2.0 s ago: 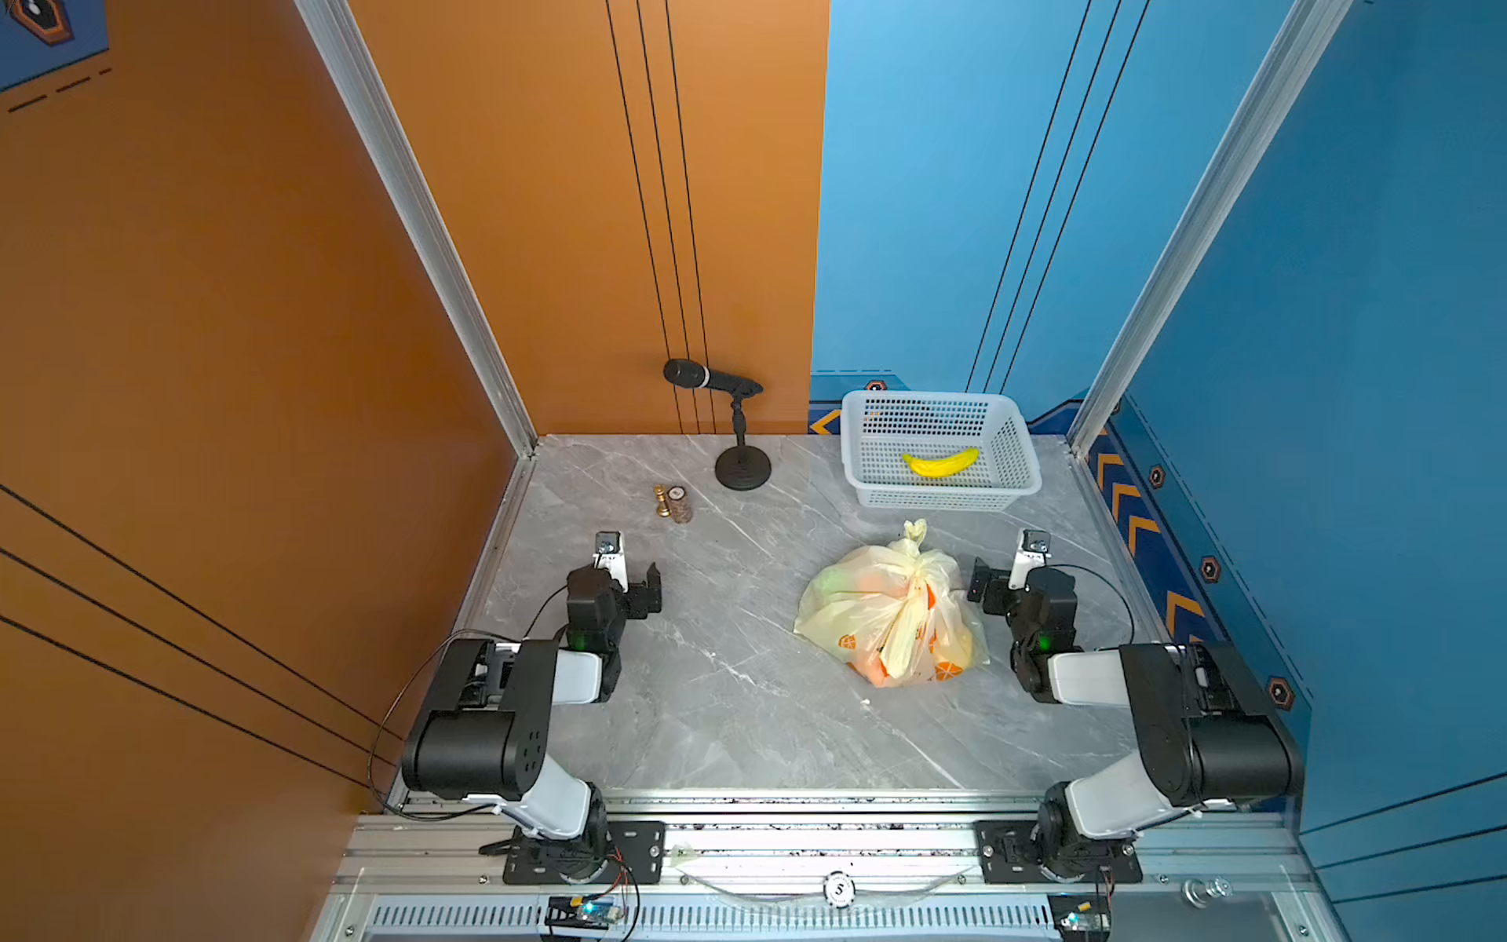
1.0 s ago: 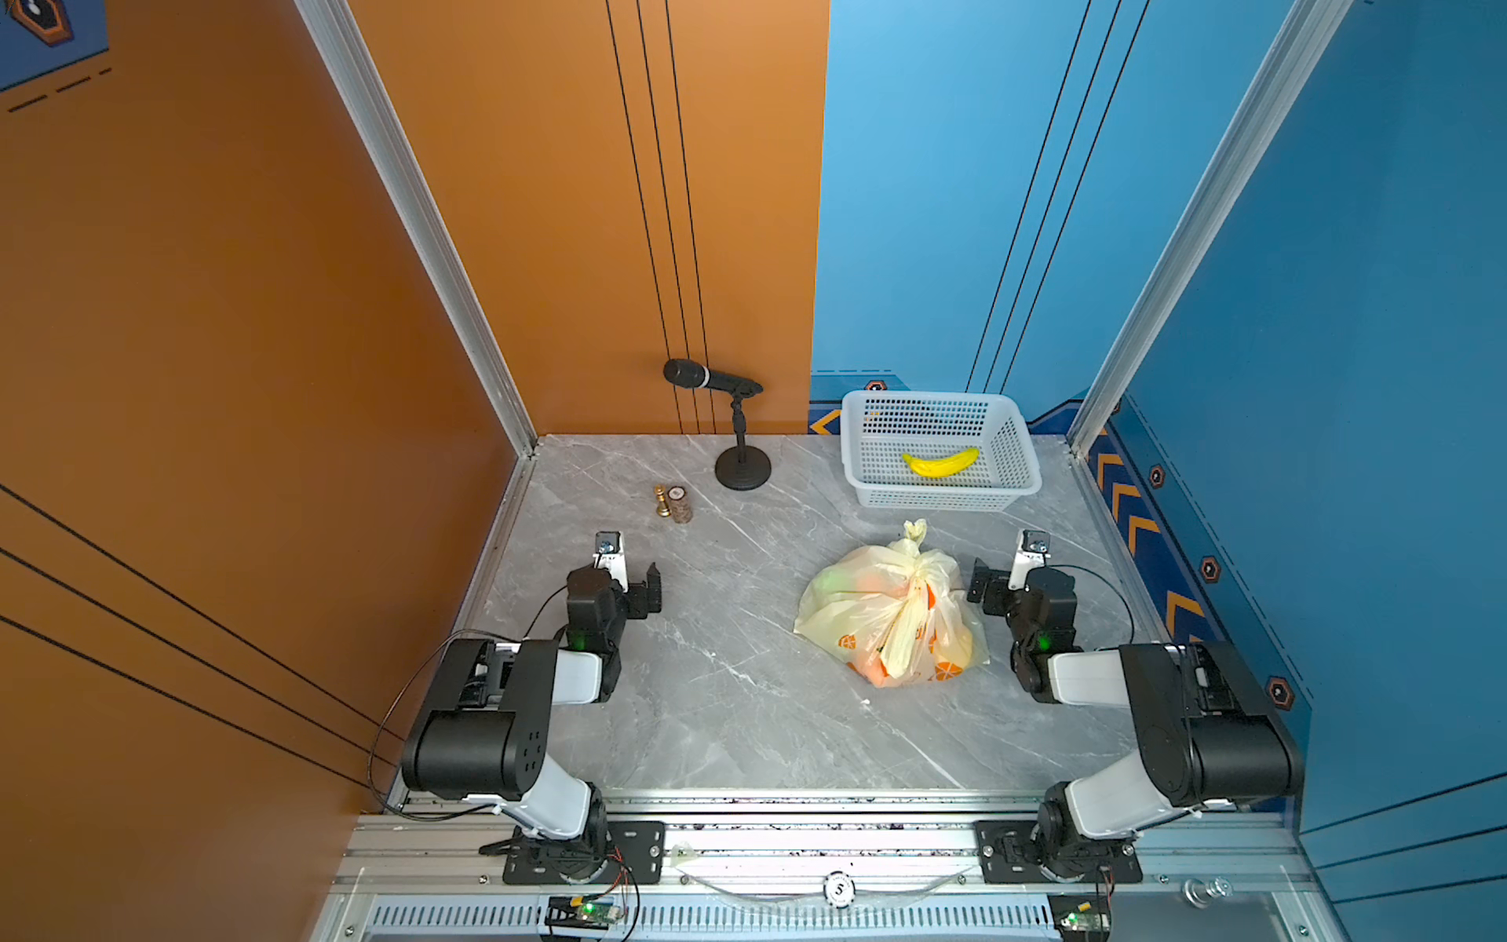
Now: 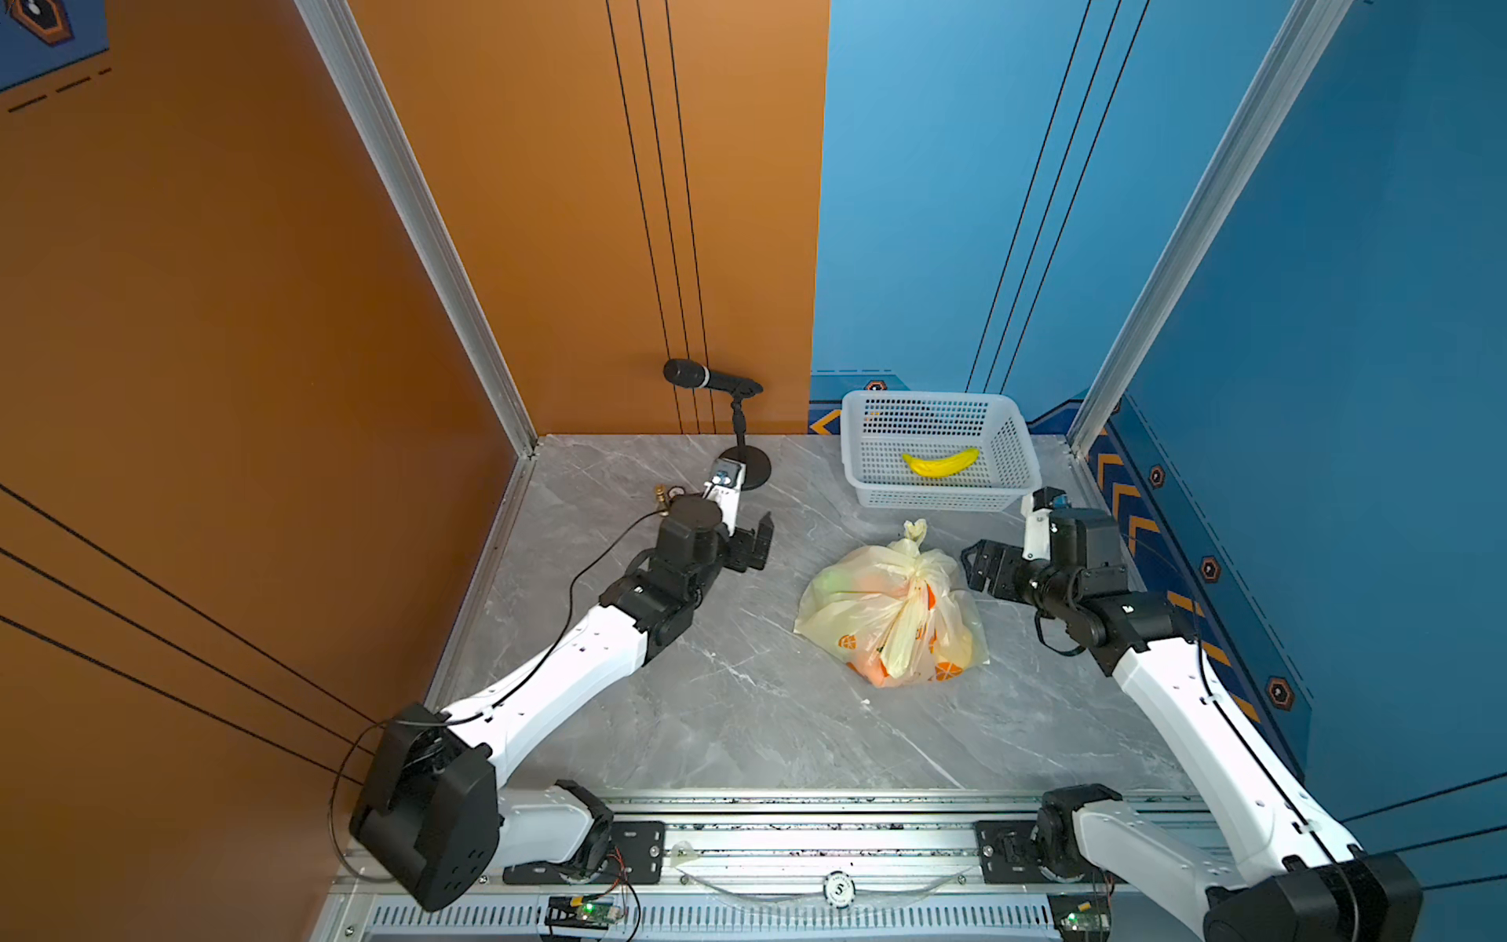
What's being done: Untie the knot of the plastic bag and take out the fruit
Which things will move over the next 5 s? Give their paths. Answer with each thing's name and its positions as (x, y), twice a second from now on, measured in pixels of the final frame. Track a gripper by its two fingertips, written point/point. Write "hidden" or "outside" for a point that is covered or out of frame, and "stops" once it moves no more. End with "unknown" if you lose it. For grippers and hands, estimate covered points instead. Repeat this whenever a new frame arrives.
robot's left gripper: (705, 497)/(765, 516) (855, 533)/(898, 552) (875, 563)/(915, 581) (896, 574)/(896, 574) (851, 565)/(882, 578) (879, 560)/(917, 577) (902, 580)/(903, 580) (868, 570)/(870, 570) (851, 542)/(873, 551) (883, 553)/(913, 569) (895, 579)/(896, 580)
robot's right gripper: (964, 554)/(1017, 566) (932, 589)/(956, 594) (931, 592)/(932, 592) (933, 593)/(935, 594) (949, 596)/(950, 596) (944, 597)/(945, 598) (946, 597)/(947, 598) (978, 607)/(979, 607) (984, 590)/(1001, 597) (937, 565)/(968, 574) (941, 579)/(942, 579)

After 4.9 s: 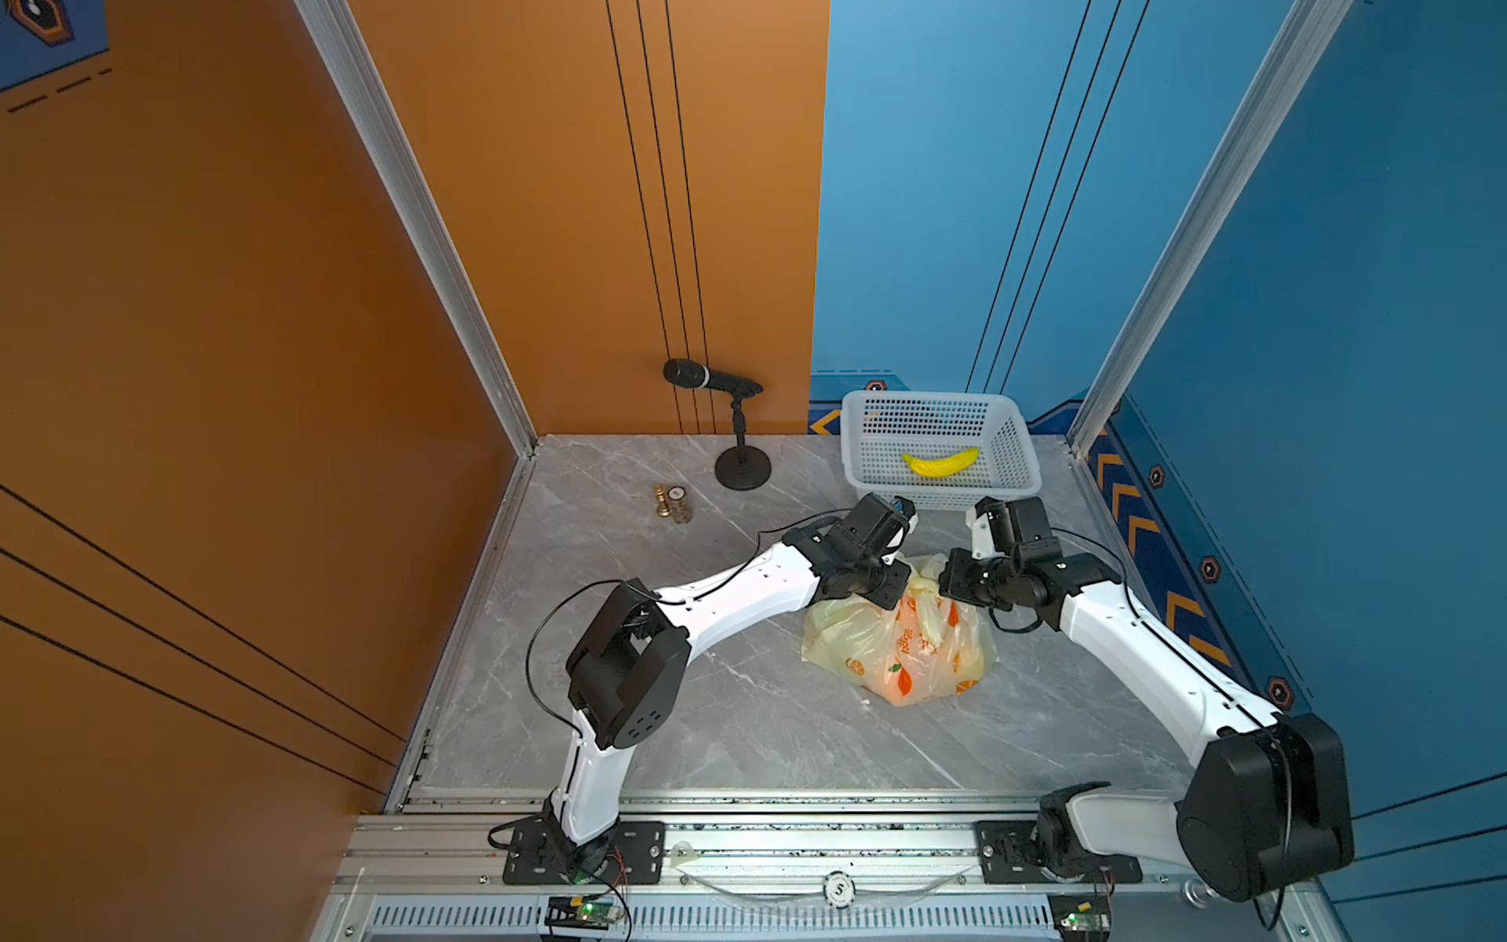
translucent yellow plastic bag: (897, 629) (897, 623) (893, 620) (892, 619) (892, 619) (892, 619) (892, 603) (892, 586) stops
robot's left gripper: (891, 578)/(898, 581) (868, 570)/(869, 570) (822, 554)/(839, 561) (854, 511)/(885, 543) (870, 547)/(895, 581) (873, 542)/(881, 548) (863, 461)/(874, 462) (863, 468)/(879, 469) (862, 509)/(887, 511) (870, 528)/(906, 531) (871, 546)/(891, 549)
robot's right gripper: (941, 580)/(943, 580) (955, 577)/(957, 577) (974, 581)/(984, 585) (934, 562)/(965, 563) (933, 585)/(936, 585) (945, 589)/(946, 589) (952, 605)/(953, 605) (910, 638)/(918, 635) (973, 535)/(986, 541) (903, 514)/(931, 526) (894, 534)/(916, 538)

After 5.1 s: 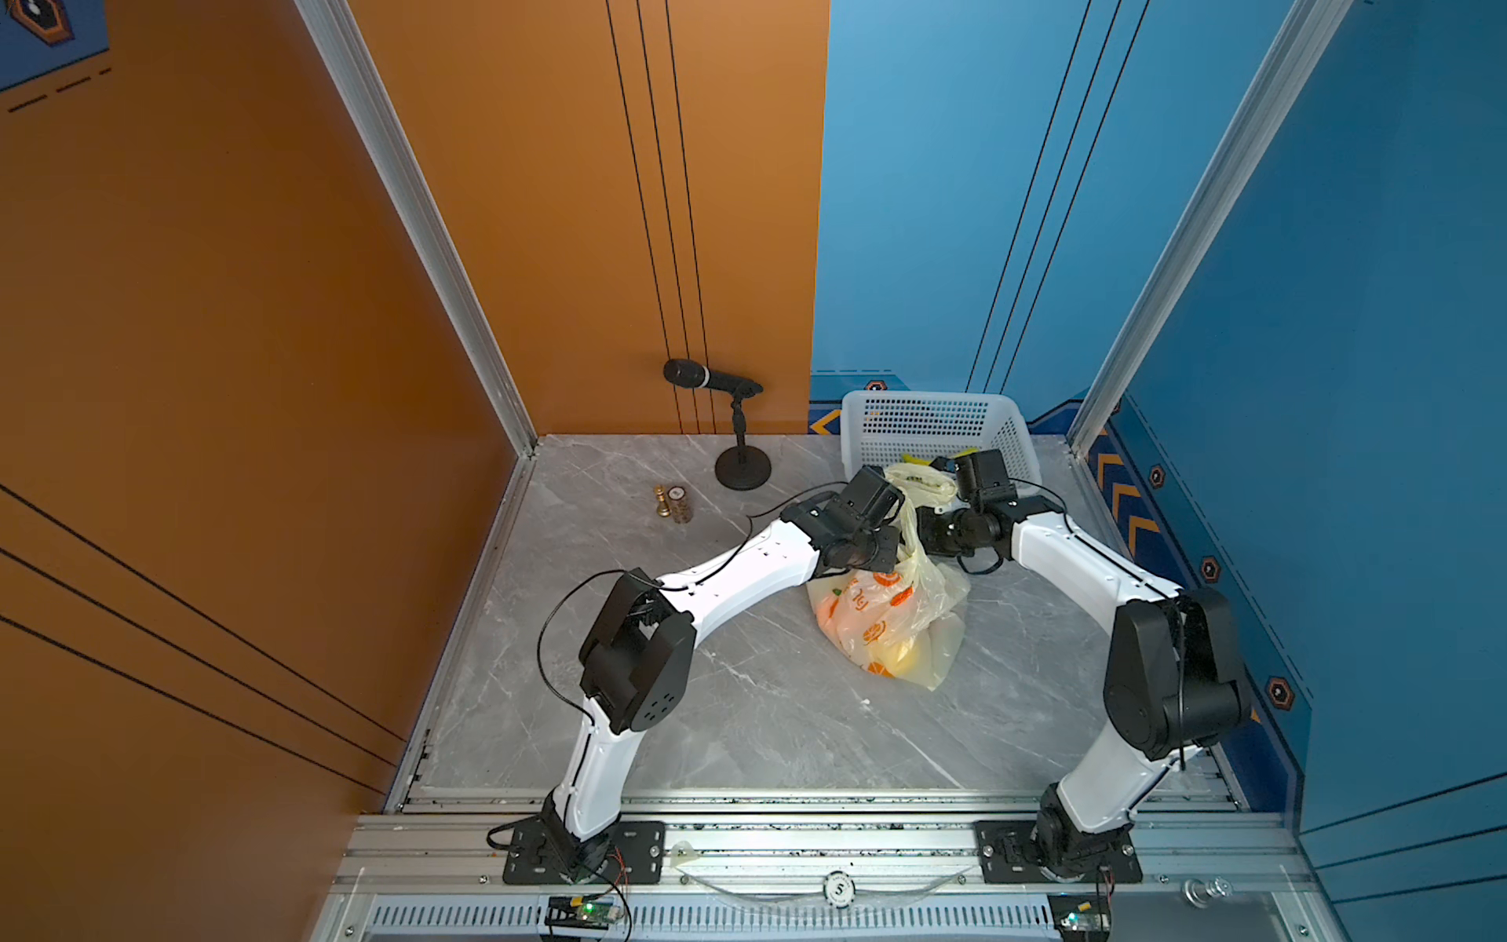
translucent yellow plastic bag: (890, 582) (892, 593) (897, 612) stops
robot's left gripper: (878, 548)/(880, 549) (814, 544)/(815, 544) (768, 555)/(786, 555) (796, 494)/(830, 507) (871, 503)/(904, 536) (887, 526)/(903, 542) (894, 499)/(895, 499) (895, 489)/(896, 489) (895, 481)/(901, 485) (870, 475)/(897, 489) (897, 543)/(918, 553)
robot's right gripper: (902, 537)/(912, 538) (991, 549)/(993, 549) (1014, 560)/(1021, 565) (1003, 526)/(1033, 544) (952, 544)/(993, 550) (944, 544)/(989, 546) (887, 562)/(936, 556) (873, 645)/(895, 636) (878, 739)/(905, 730) (895, 624)/(940, 622) (907, 652)/(952, 659)

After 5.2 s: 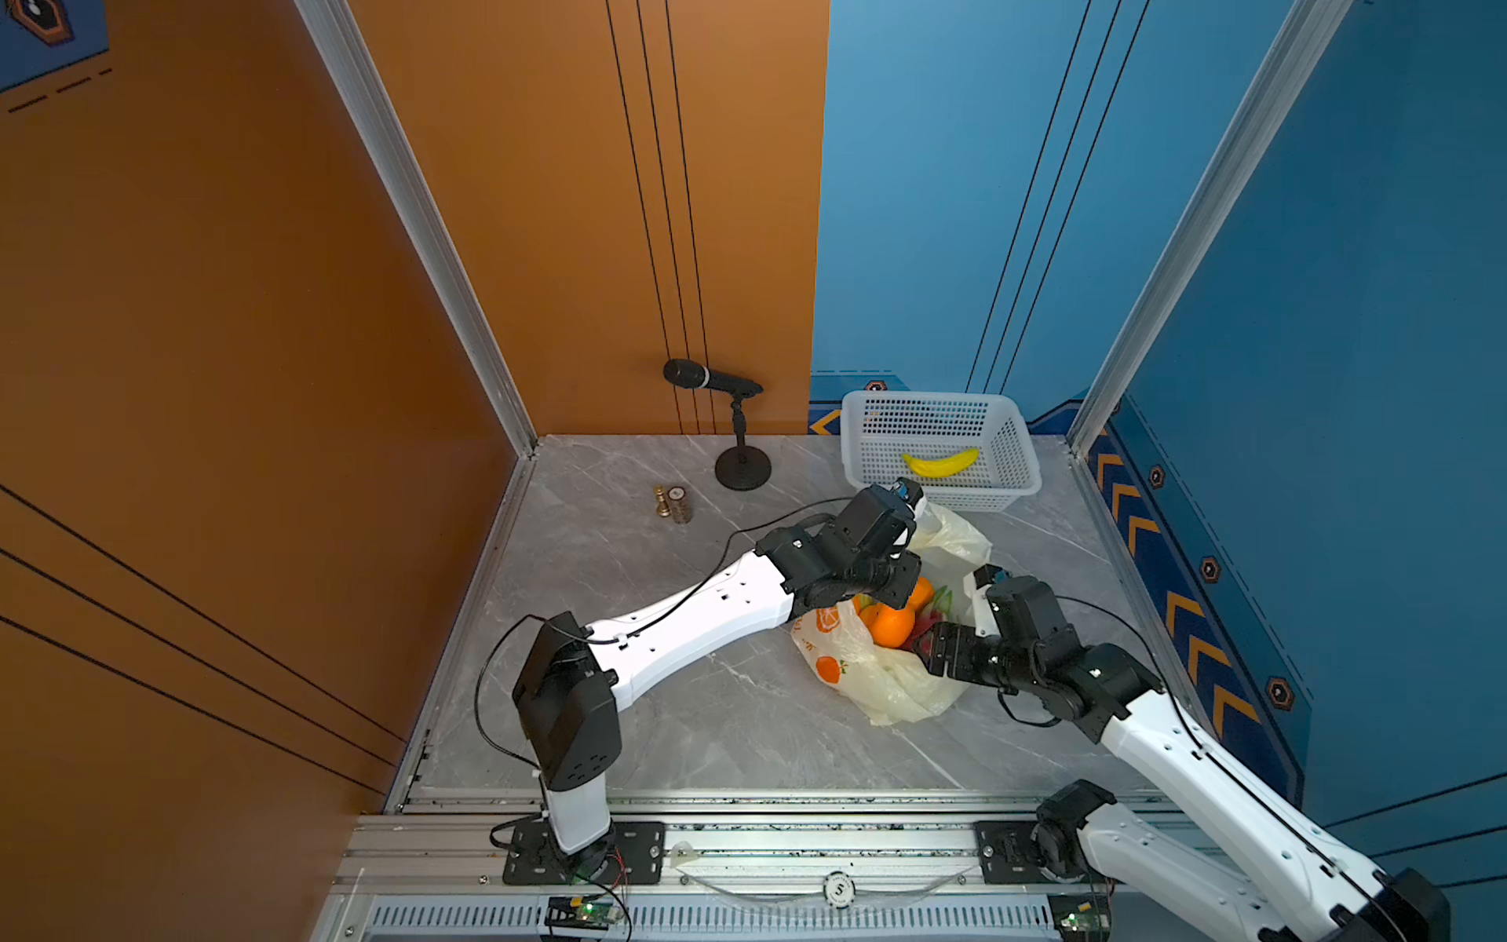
orange: (892, 624) (892, 625) (891, 626) (890, 625) (890, 624) (914, 582) hidden hidden (963, 440) (956, 447) (955, 464)
robot's left gripper: (898, 562)/(919, 573) (882, 595)/(911, 611) (885, 600)/(923, 622) (889, 610)/(918, 627) (891, 591)/(922, 609) (903, 550)/(926, 581) (947, 556)/(960, 597) (941, 532)/(969, 600) (903, 490)/(958, 543) (856, 485)/(914, 517) (880, 493)/(935, 533)
robot's right gripper: (914, 645)/(959, 654) (941, 632)/(990, 647) (940, 633)/(989, 648) (939, 633)/(989, 649) (939, 600)/(987, 616) (929, 559)/(970, 573) (916, 569)/(950, 581) (923, 558)/(944, 566) (956, 456)/(976, 470) (946, 429)/(968, 441) (946, 452)/(969, 459)

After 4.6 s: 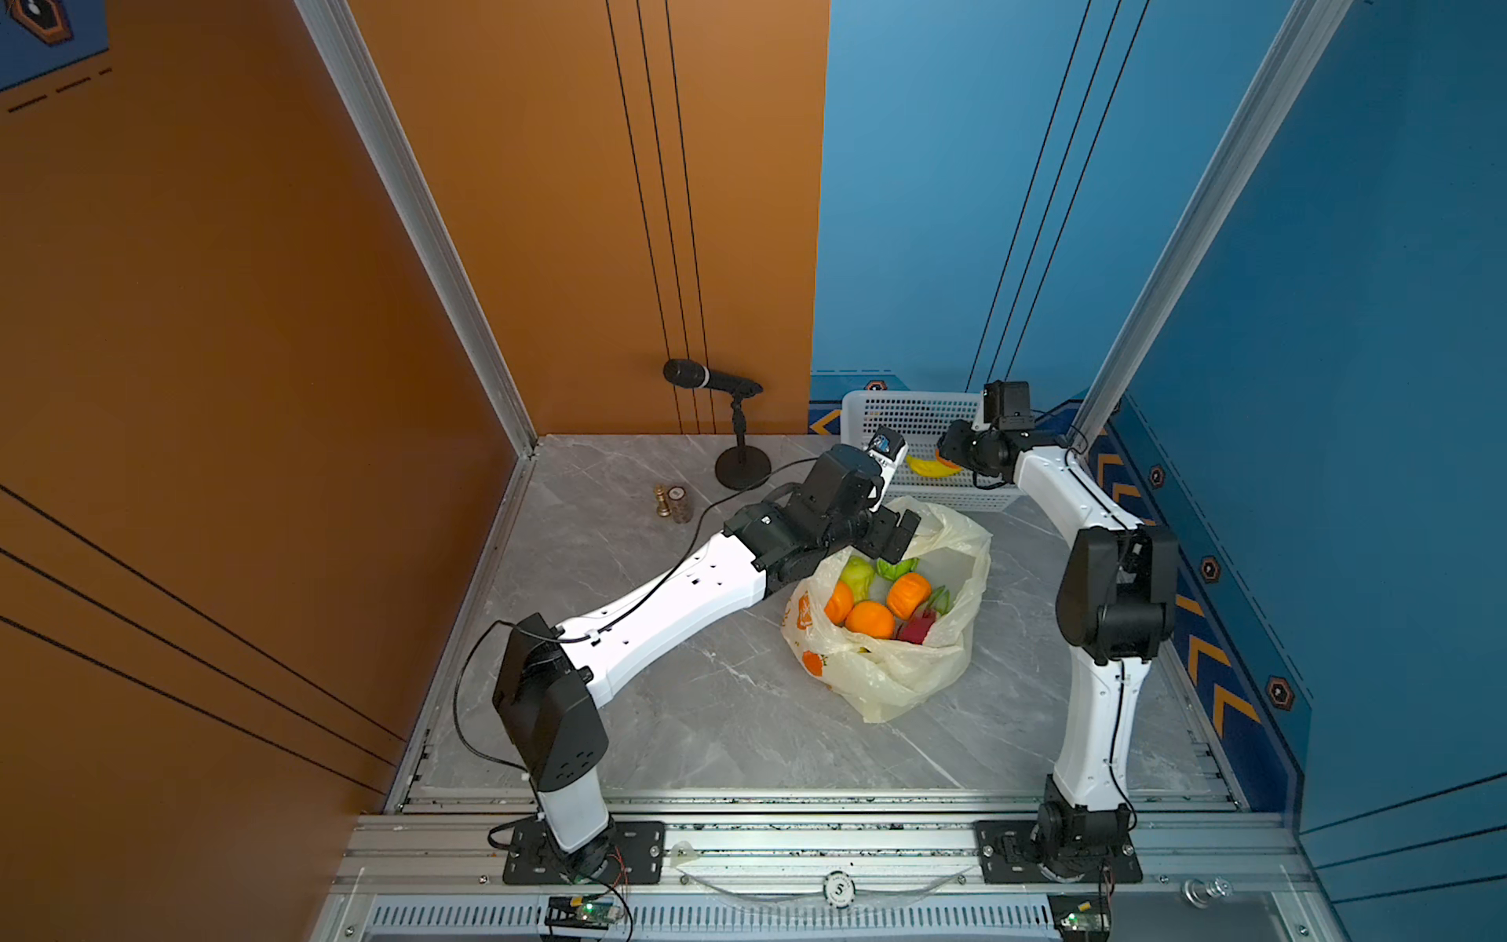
translucent yellow plastic bag: (890, 608) (890, 608) (890, 608) (890, 608) (884, 616) (877, 627) stops
robot's left gripper: (858, 486)/(915, 520) (884, 498)/(939, 539) (879, 538)/(929, 584) (856, 562)/(908, 604) (833, 585)/(875, 609) (794, 657)/(831, 673) (798, 663)/(846, 686) (819, 631)/(852, 645) (827, 626)/(853, 633) (826, 622)/(871, 635) (829, 651)/(875, 669)
robot's right gripper: (942, 440)/(964, 450) (946, 456)/(970, 462) (941, 469)/(970, 476) (964, 419)/(1008, 431) (925, 458)/(969, 471) (888, 556)/(935, 555) (880, 627)/(912, 621) (850, 645)/(871, 640) (865, 692)/(880, 689) (864, 713)/(879, 709) (872, 711)/(889, 706)

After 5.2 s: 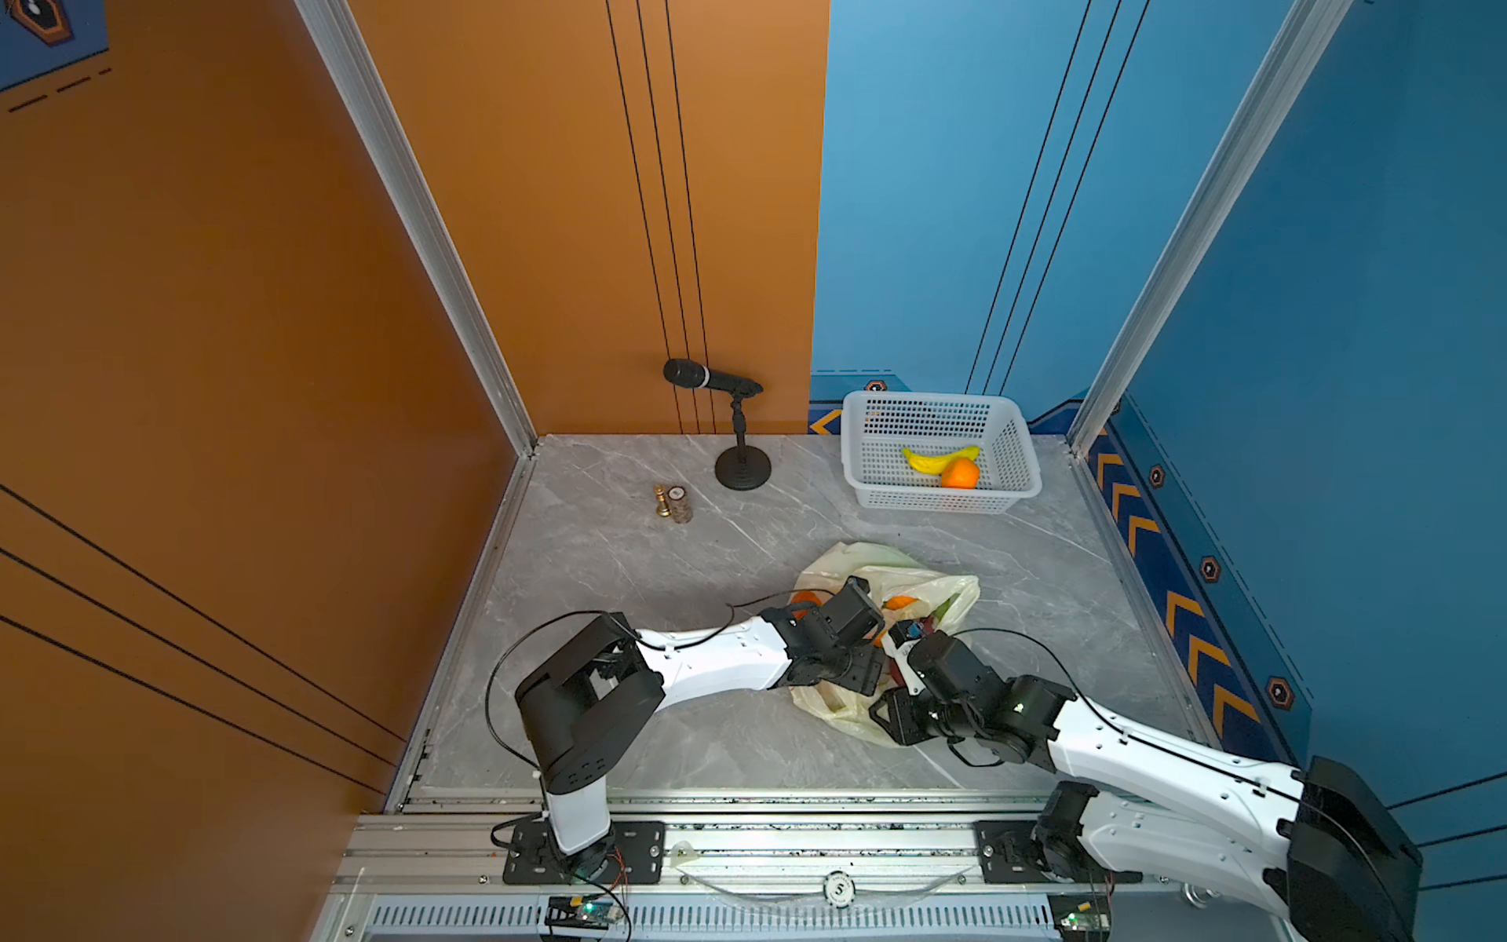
round yellow fruit: hidden hidden (885, 636) (890, 621) (905, 599) (926, 574) (947, 549) (956, 459) (972, 457) (983, 469) (977, 473)
robot's left gripper: (832, 652)/(876, 669) (837, 650)/(875, 664) (848, 636)/(885, 651) (862, 621)/(893, 646) (906, 591)/(932, 629) (917, 586)/(943, 629) (901, 578)/(942, 639) (875, 579)/(919, 637) (866, 584)/(910, 642) stops
robot's right gripper: (871, 714)/(888, 710) (870, 714)/(905, 704) (896, 665)/(936, 662) (906, 617)/(942, 629) (902, 602)/(931, 622) (913, 588)/(927, 602) (939, 526)/(955, 539) (949, 437)/(973, 450) (962, 439)/(990, 450) (984, 452)/(1012, 461) (972, 466)/(1005, 476)

